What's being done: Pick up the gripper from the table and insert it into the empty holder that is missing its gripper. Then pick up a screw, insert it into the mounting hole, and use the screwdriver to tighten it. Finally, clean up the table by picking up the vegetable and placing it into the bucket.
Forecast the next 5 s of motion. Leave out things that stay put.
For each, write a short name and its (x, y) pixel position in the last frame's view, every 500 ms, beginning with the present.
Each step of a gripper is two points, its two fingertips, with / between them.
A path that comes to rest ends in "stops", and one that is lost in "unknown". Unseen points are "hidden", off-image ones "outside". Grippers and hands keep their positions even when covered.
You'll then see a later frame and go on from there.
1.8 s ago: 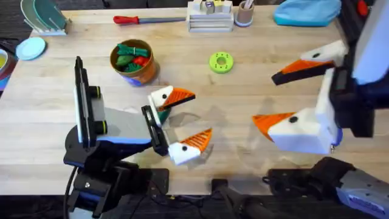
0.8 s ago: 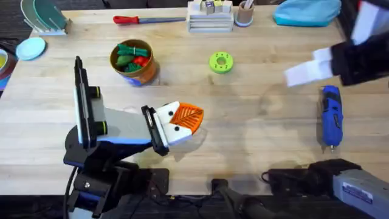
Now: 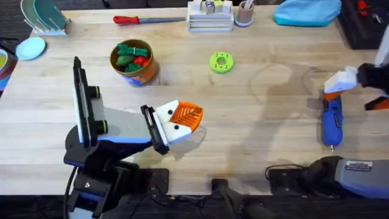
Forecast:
blue electric screwdriver: (332, 117) (332, 117) (332, 117) (329, 116) (326, 98) (324, 71) (272, 54) (219, 38) (181, 44) (174, 47) (175, 50)
right gripper: (366, 108)/(325, 100) (343, 114)/(309, 107) (342, 112)/(315, 108) (339, 112)/(317, 106) (336, 96)/(316, 89) (332, 68)/(314, 61) (278, 43)/(260, 47) (224, 18)/(207, 32) (182, 25)/(166, 44) (173, 30)/(158, 51) (173, 34)/(159, 56)

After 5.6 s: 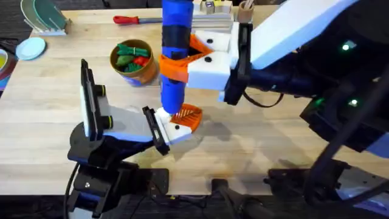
blue electric screwdriver: (176, 53) (176, 53) (176, 53) (176, 52) (207, 31) (242, 31) (286, 63) (279, 78) (276, 78) (276, 75) (276, 73)
left gripper: (201, 109)/(202, 111) (201, 109)/(202, 111) (201, 110)/(202, 112) (201, 110)/(202, 112) (201, 110)/(202, 112) (201, 109)/(202, 111) (201, 109)/(202, 111) (201, 109)/(202, 111) (200, 109)/(203, 114) (194, 98)/(209, 123) (173, 94)/(198, 109)
right gripper: (173, 40)/(160, 63) (173, 39)/(160, 62) (173, 39)/(160, 61) (173, 38)/(160, 61) (208, 16)/(194, 33) (245, 16)/(230, 28) (283, 50)/(272, 60) (276, 69)/(268, 82) (274, 67)/(263, 93) (267, 63)/(255, 92) (258, 65)/(249, 76)

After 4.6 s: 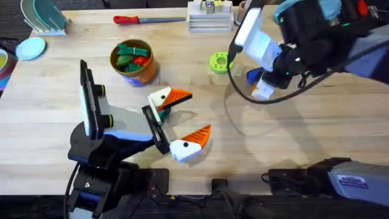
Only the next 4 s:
green toy cucumber: (162, 116) (162, 116) (162, 116) (162, 116) (162, 116) (162, 116) (160, 110) (151, 78) (146, 60)
left gripper: (192, 95)/(210, 125) (168, 94)/(195, 105) (157, 97)/(181, 103) (151, 104)/(175, 107) (152, 110)/(177, 116) (154, 108)/(178, 120) (156, 105)/(170, 112) (147, 73)/(160, 78) (142, 55)/(153, 58)
right gripper: (266, 63)/(253, 91) (256, 66)/(249, 72) stops

